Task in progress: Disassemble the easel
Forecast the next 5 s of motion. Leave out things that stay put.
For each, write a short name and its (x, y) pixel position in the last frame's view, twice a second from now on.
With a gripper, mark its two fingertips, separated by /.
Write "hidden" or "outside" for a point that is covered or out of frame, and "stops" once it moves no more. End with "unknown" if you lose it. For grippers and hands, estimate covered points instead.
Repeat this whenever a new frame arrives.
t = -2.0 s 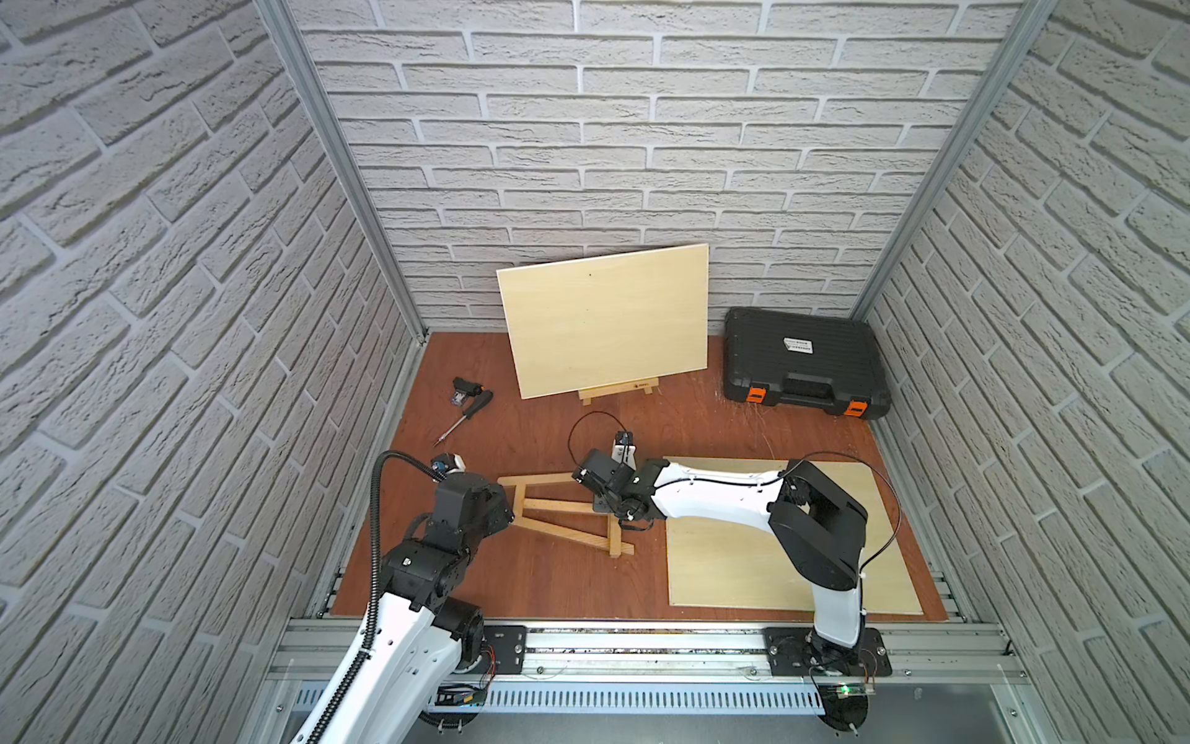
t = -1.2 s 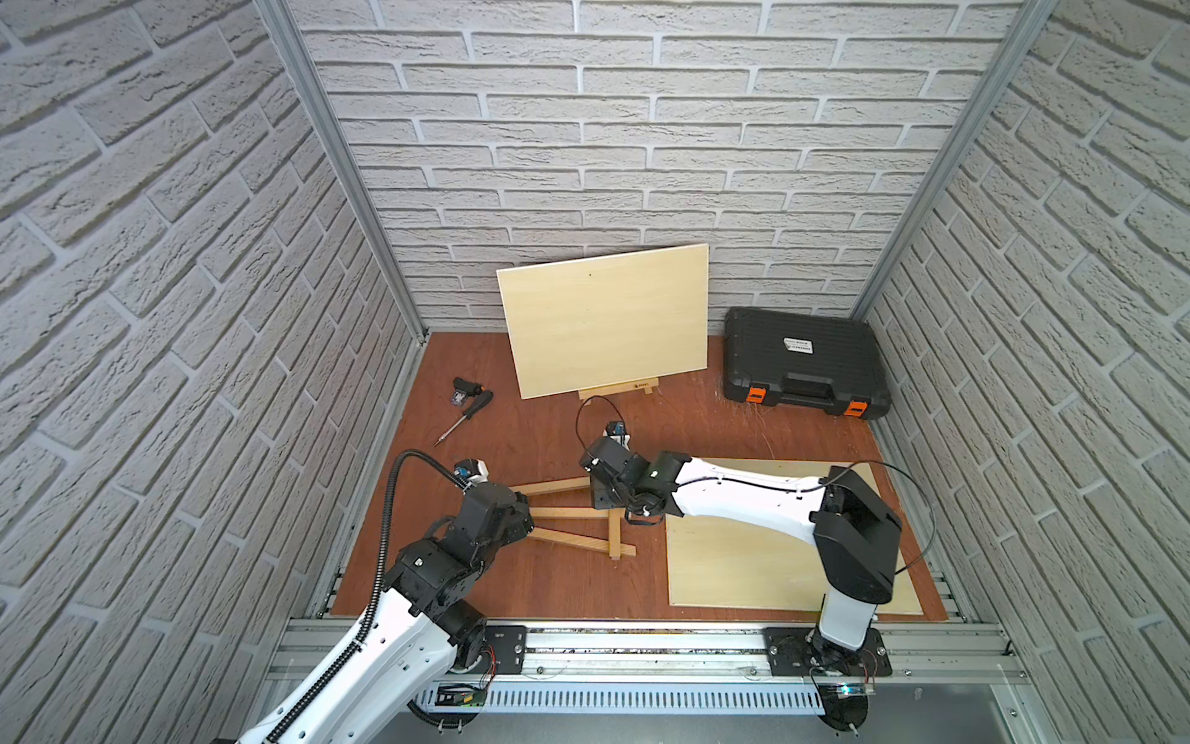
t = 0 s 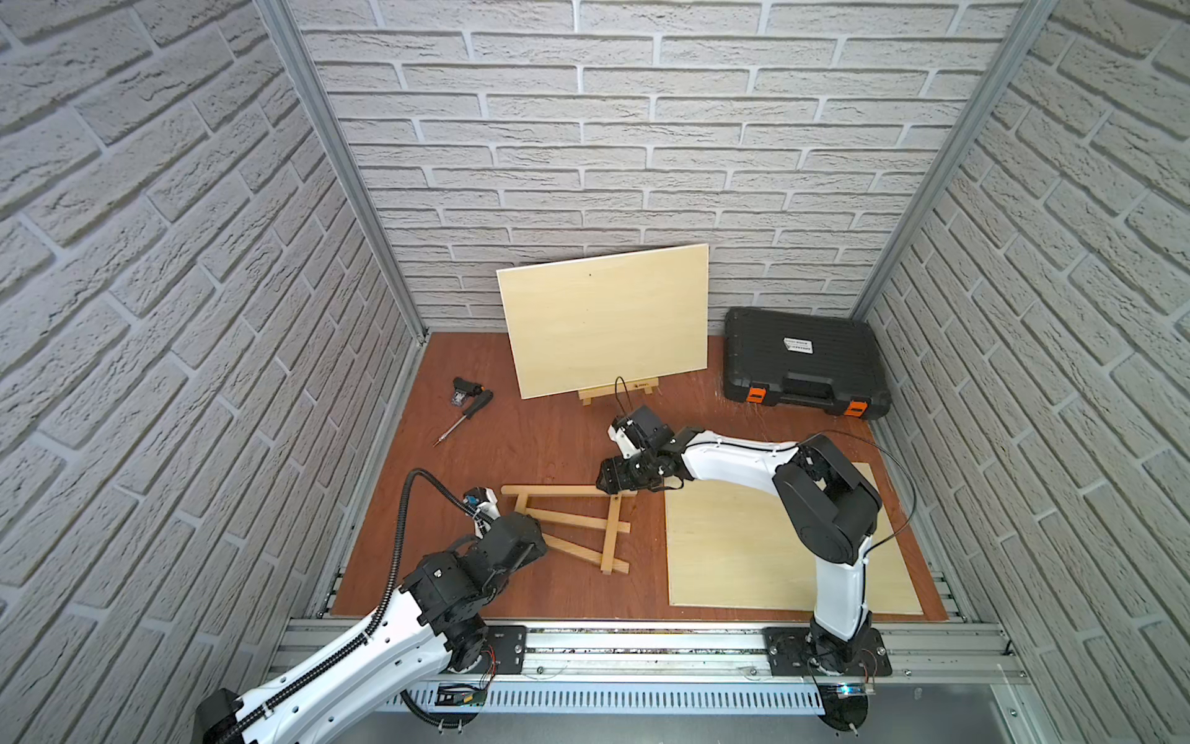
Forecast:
wooden easel: (567, 523) (561, 533) (553, 527) (547, 520) (547, 519) (547, 519) (547, 519) (529, 519) (487, 531) (478, 534) (478, 534)
robot's left gripper: (506, 542)/(537, 524) (504, 548)/(535, 531) (501, 517)/(531, 497) (507, 476)/(538, 462) (517, 468)/(549, 458) (552, 494)/(580, 481) (558, 506)/(580, 493) (555, 514)/(563, 510) (512, 529)/(520, 526) (493, 532)/(524, 522) (513, 492)/(547, 482)
robot's right gripper: (598, 485)/(625, 481) (590, 510)/(619, 507) (581, 518)/(610, 515) (568, 528)/(598, 528) (577, 526)/(611, 526) (613, 511)/(649, 510) (630, 511)/(664, 510) (629, 510)/(663, 508) (626, 506)/(660, 505) (620, 498)/(653, 498) (608, 434)/(636, 441)

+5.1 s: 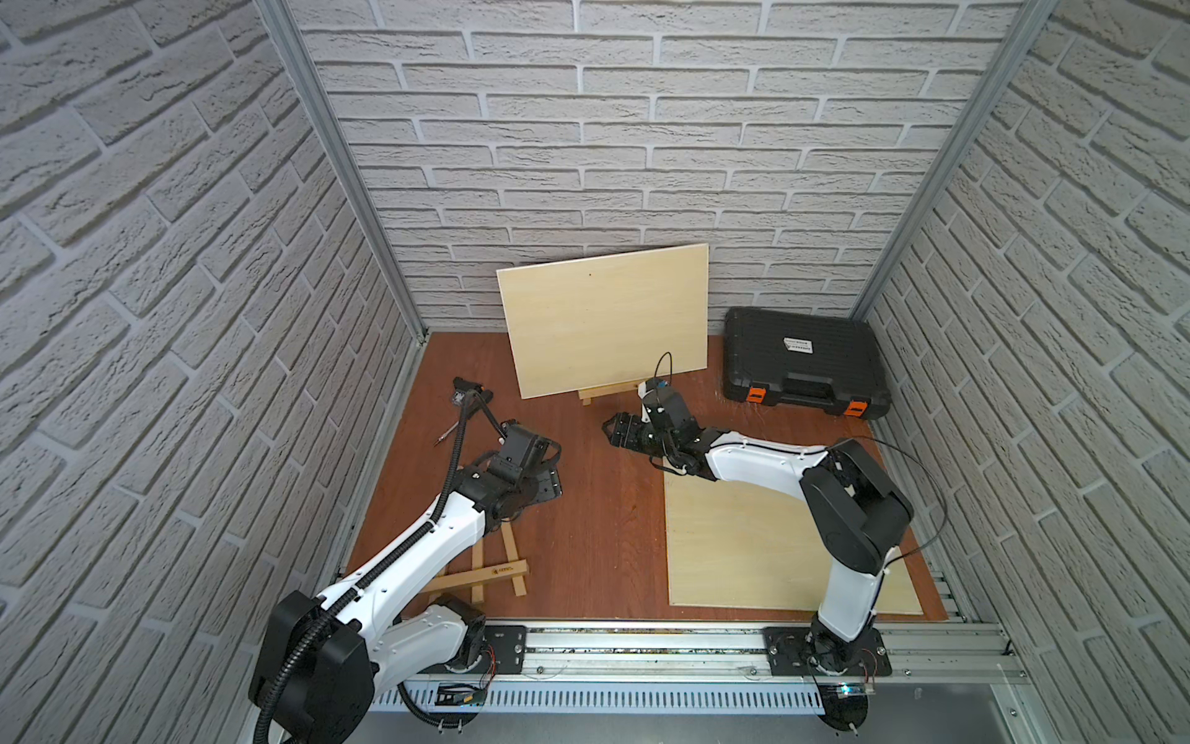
light plywood board: (606, 322) (606, 322) (606, 322) (606, 323) (606, 326) (607, 333) (596, 357) (571, 387) stops
wooden easel: (614, 344) (614, 344) (614, 344) (614, 345) (616, 349) (617, 355) (607, 378) (586, 408) stops
robot's left gripper: (520, 487)/(554, 477) (535, 472)/(568, 464) (538, 468)/(571, 460) (536, 471)/(568, 462) (534, 472)/(567, 462) (530, 470)/(563, 461) (504, 482)/(539, 471) (482, 497)/(519, 483) (464, 490)/(503, 474) (466, 471)/(502, 463) (481, 446)/(502, 444)
robot's right gripper: (604, 426)/(631, 433) (612, 398)/(630, 410) (613, 382)/(625, 393) (620, 379)/(626, 387) (624, 379)/(627, 386) (634, 391)/(636, 397) (627, 416)/(629, 422) (608, 448)/(611, 454) (611, 441)/(621, 453) (627, 433)/(649, 436) (660, 413)/(675, 411)

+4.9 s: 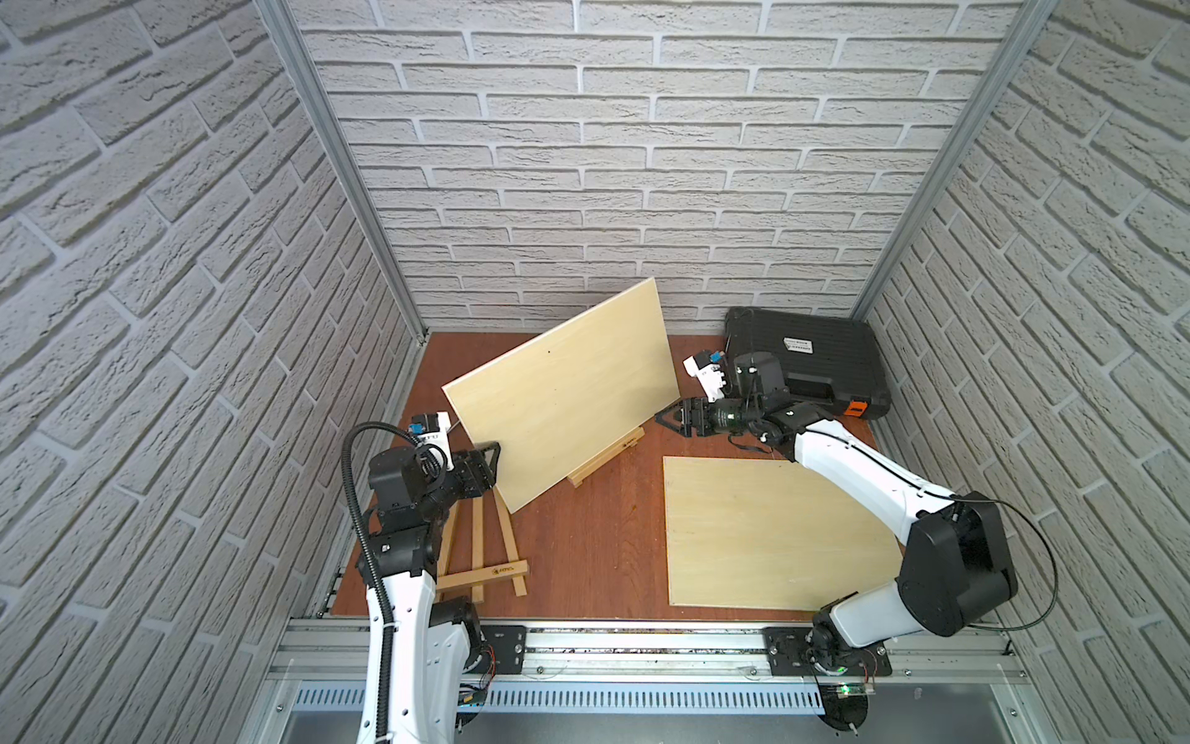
light plywood board: (567, 392) (569, 391) (571, 381) (574, 371) (575, 367) (575, 366) (572, 364) (573, 361) (578, 360) (579, 366) (590, 401)
wooden easel: (584, 411) (584, 409) (584, 400) (584, 390) (584, 387) (584, 387) (583, 385) (583, 382) (586, 381) (584, 377) (577, 355)
robot's left gripper: (470, 451)/(498, 446) (489, 440)/(500, 440) (494, 429)/(500, 430) (490, 415)/(495, 417) (489, 412)/(494, 414) (488, 412)/(493, 414) (487, 412)/(492, 414) (483, 396)/(489, 398) (484, 390)/(491, 393) (481, 392)/(489, 394) (490, 374)/(491, 374)
robot's right gripper: (656, 418)/(673, 416) (670, 384)/(679, 386) (677, 350)/(686, 352) (673, 338)/(681, 340) (661, 332)/(663, 332) (666, 332)/(667, 332) (664, 329)/(665, 330) (663, 352)/(664, 352) (671, 367)/(672, 365) (673, 361)/(673, 358) (669, 351)/(668, 350)

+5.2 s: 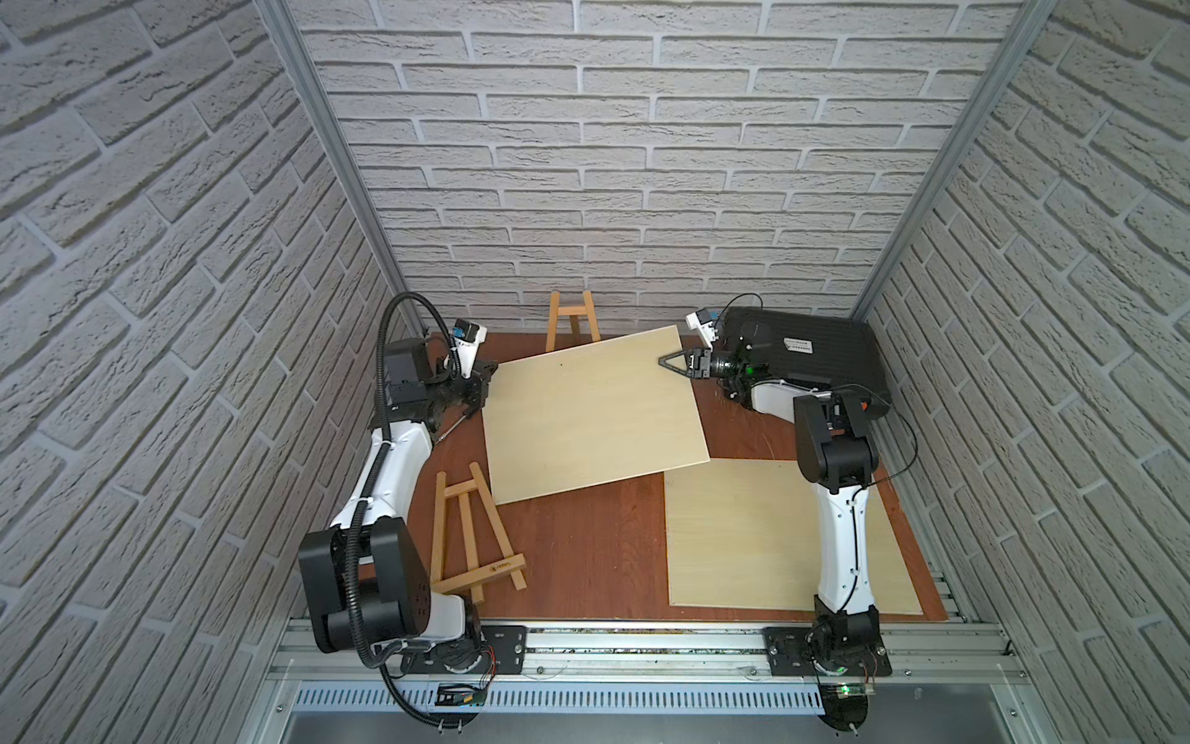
light plywood board: (595, 415) (590, 419) (590, 412) (593, 408) (596, 404) (612, 417) (629, 452) (639, 482) (649, 502) stops
robot's left gripper: (497, 364)/(497, 364) (461, 372)/(475, 374) (462, 394)/(482, 394) (482, 389)/(486, 389) (487, 382)/(489, 383) (486, 378)/(489, 379) (509, 408)/(513, 407) (531, 423)/(531, 423) (540, 428)/(543, 427) (536, 448)/(548, 445) (537, 463)/(553, 459)
robot's right gripper: (662, 359)/(661, 359) (664, 364)/(663, 365) (668, 357)/(668, 357) (670, 355)/(669, 355) (675, 352)/(674, 351) (696, 353)/(695, 352) (716, 409)/(717, 408) (728, 447)/(729, 448) (733, 459)/(734, 461) (736, 466)/(740, 470) (742, 473)/(753, 479)

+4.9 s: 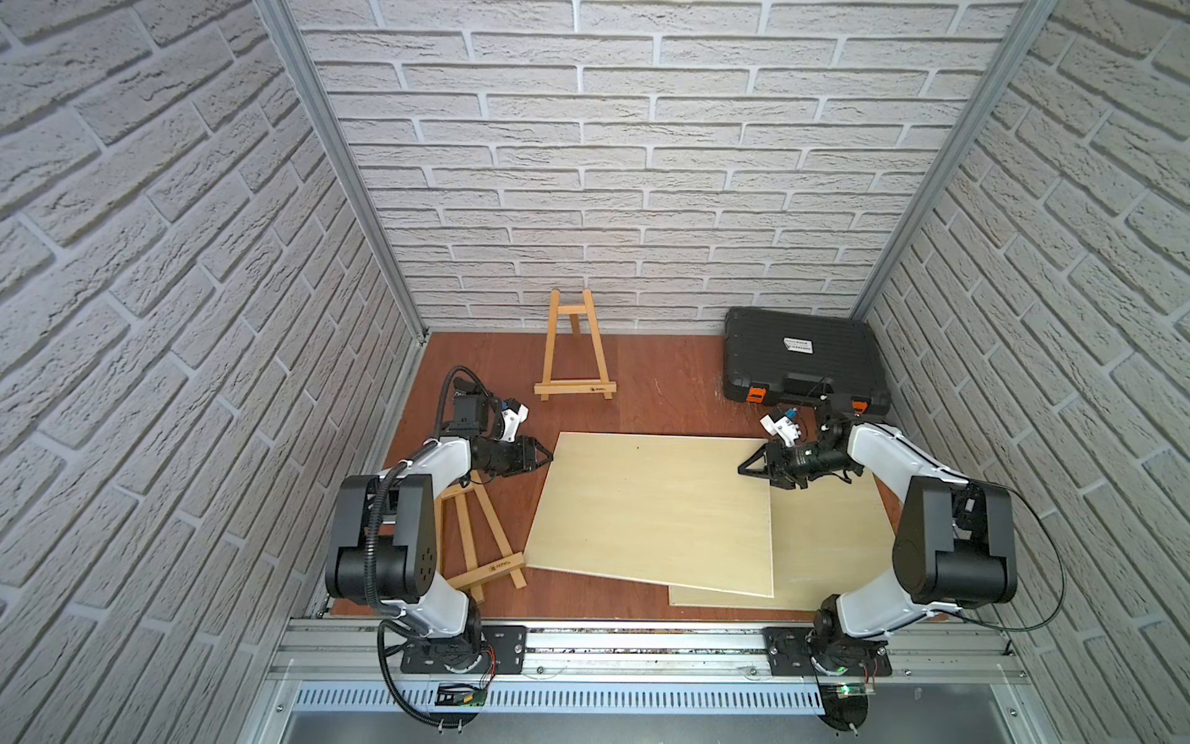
light plywood board: (653, 510) (647, 513) (647, 513) (654, 515) (695, 523) (761, 532) (775, 536) (775, 536) (775, 536) (782, 538) (788, 539)
robot's left gripper: (538, 462)/(553, 458) (538, 469)/(554, 466) (539, 474)/(561, 472) (552, 478)/(576, 476) (585, 489)/(608, 485) (620, 506)/(644, 503) (653, 499)/(677, 496) (666, 508)/(689, 505) (635, 515)/(666, 514) (659, 533)/(691, 533) (666, 539)/(699, 538)

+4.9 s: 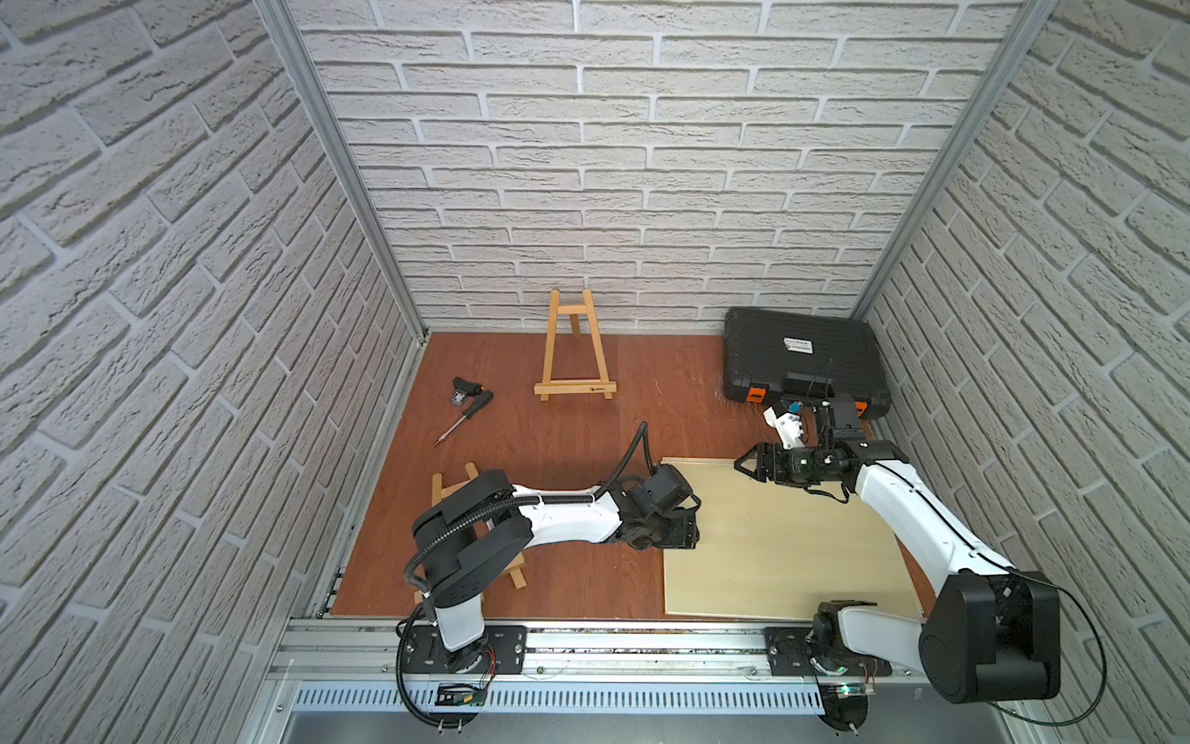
wooden easel: (575, 346) (575, 346) (575, 346) (574, 346) (572, 346) (571, 344) (581, 359) (601, 385) (590, 401) (582, 413) (585, 418)
robot's left gripper: (667, 539)/(699, 538) (621, 505)/(654, 500) (546, 485)/(579, 473) (537, 492)/(569, 479) (535, 496)/(567, 484) (532, 496)/(564, 483) (522, 494)/(554, 479) (499, 458)/(528, 439) (512, 418)/(536, 400) (549, 385)/(560, 375) (587, 420)/(590, 416)
robot's right gripper: (735, 466)/(757, 470) (691, 462)/(712, 462) (618, 399)/(641, 393) (587, 374)/(612, 368) (583, 359)/(603, 355) (592, 353)/(599, 351) (598, 366)/(606, 363) (619, 390)/(627, 386) (613, 406)/(620, 401) (599, 416)/(605, 411) (604, 418)/(611, 412)

